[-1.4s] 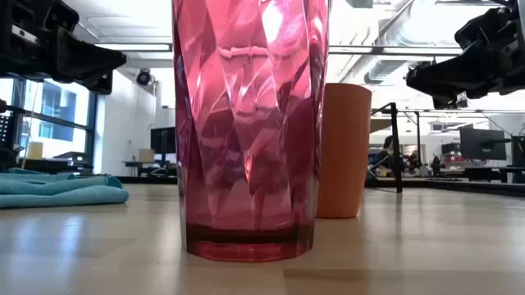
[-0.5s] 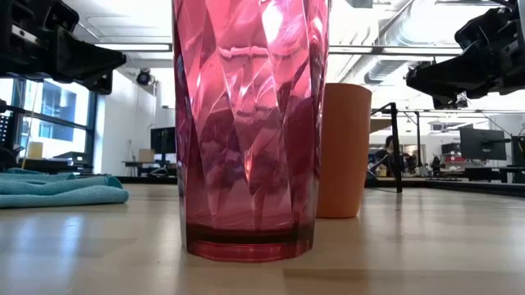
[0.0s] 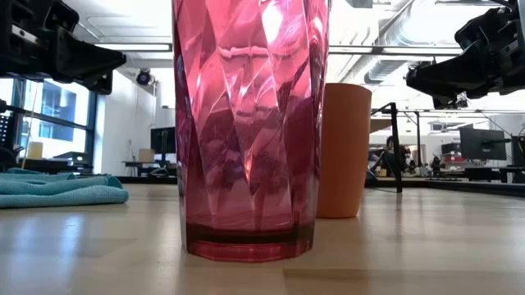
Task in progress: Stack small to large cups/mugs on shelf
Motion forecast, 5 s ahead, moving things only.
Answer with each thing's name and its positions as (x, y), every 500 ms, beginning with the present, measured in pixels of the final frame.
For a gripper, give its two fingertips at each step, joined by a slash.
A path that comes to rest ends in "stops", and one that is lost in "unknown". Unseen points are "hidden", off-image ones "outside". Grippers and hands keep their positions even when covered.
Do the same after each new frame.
robot's left gripper: (126, 59)/(124, 57) (126, 59)/(124, 57) (131, 60)/(130, 60) (131, 53)/(130, 51) (132, 55)/(131, 52) (122, 39)/(120, 35) (123, 28)/(122, 25) outside (261, 31)/(261, 29) (292, 50)/(295, 34) (302, 74)/(306, 57)
robot's right gripper: (383, 83)/(377, 89) (383, 83)/(377, 89) (383, 84)/(377, 89) (381, 73)/(376, 84) (380, 66)/(376, 81) (372, 80)/(371, 92) (372, 80)/(371, 92) (377, 40)/(372, 52) (373, 65)/(370, 77) (373, 84)/(372, 95) (374, 84)/(372, 95)

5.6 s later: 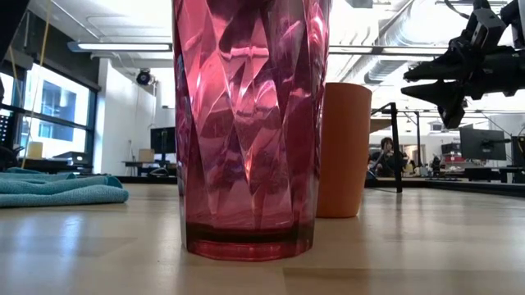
orange cup: (323, 150) (323, 150) (319, 145) (314, 140) (308, 126) hidden hidden hidden hidden hidden hidden
robot's left gripper: (307, 92)/(313, 80) (306, 109)/(312, 98) (306, 106)/(309, 100) (301, 118)/(304, 112) (301, 110)/(301, 110) (269, 71)/(269, 71) (234, 54)/(234, 54) (220, 71)/(220, 71) (218, 85)/(218, 85) (220, 90)/(220, 90) (221, 91)/(221, 91)
robot's right gripper: (374, 84)/(372, 95) (374, 84)/(372, 95) (374, 84)/(372, 95) (374, 84)/(372, 95) (374, 84)/(372, 96) (373, 85)/(372, 96) (375, 85)/(372, 96) (374, 85)/(372, 96) (373, 89)/(371, 100) (372, 95)/(370, 106) (372, 96)/(370, 106)

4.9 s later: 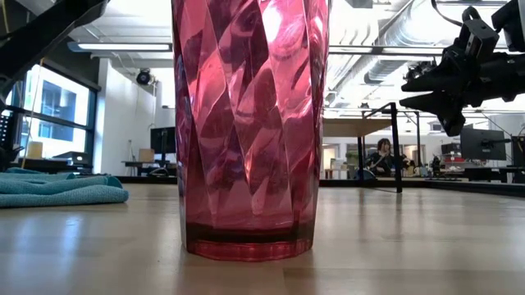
robot's left gripper: (221, 91)/(221, 91) (222, 95)/(222, 95) (221, 96)/(221, 96) (220, 97)/(223, 96) (222, 89)/(227, 86) (222, 47)/(226, 43) outside outside outside outside outside
robot's right gripper: (372, 96)/(370, 106) (372, 96)/(370, 106) (372, 96)/(370, 106) (372, 96)/(370, 106) (372, 96)/(370, 106) (372, 96)/(370, 106) (385, 57)/(378, 72) outside outside outside outside

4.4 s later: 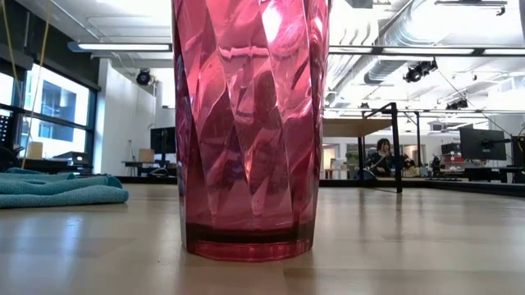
black cup: hidden hidden hidden hidden hidden hidden (440, 52) (373, 41) (325, 42) hidden hidden
robot's right gripper: outside outside outside outside/(492, 19) (504, 29)/(478, 60) (464, 57)/(462, 59) (396, 50)/(396, 50) (329, 32)/(329, 32) (306, 42)/(306, 42) (287, 51)/(287, 51) (287, 74)/(287, 74)

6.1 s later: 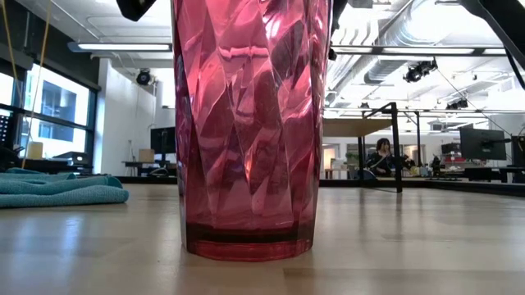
robot's right gripper: (282, 80)/(282, 80) (281, 79)/(281, 79) (281, 79)/(282, 80) (280, 79)/(281, 80) (275, 84)/(276, 85) (273, 83)/(274, 84) (271, 83)/(273, 83) (273, 83)/(274, 84) (277, 72)/(280, 73) (318, 30)/(320, 33) outside

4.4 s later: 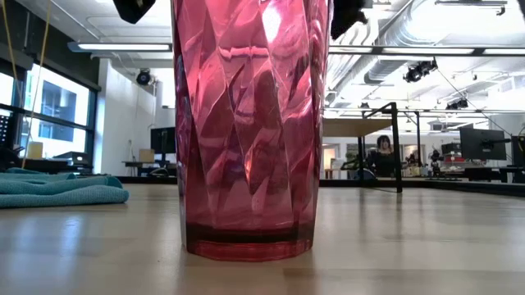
pink faceted tumbler: (249, 121) (249, 121) (249, 121) (249, 121) (249, 121) (249, 121) (249, 121) (249, 121) (249, 121) (271, 120) (307, 118)
robot's left gripper: outside outside (147, 19)/outside (133, 37)/(124, 20) (101, 44)/(91, 30) outside outside outside outside outside outside
robot's right gripper: (311, 42)/(313, 45) outside outside outside outside outside outside (264, 9)/(267, 22) (259, 18)/(260, 32) (259, 36)/(260, 49) (274, 52)/(274, 53)

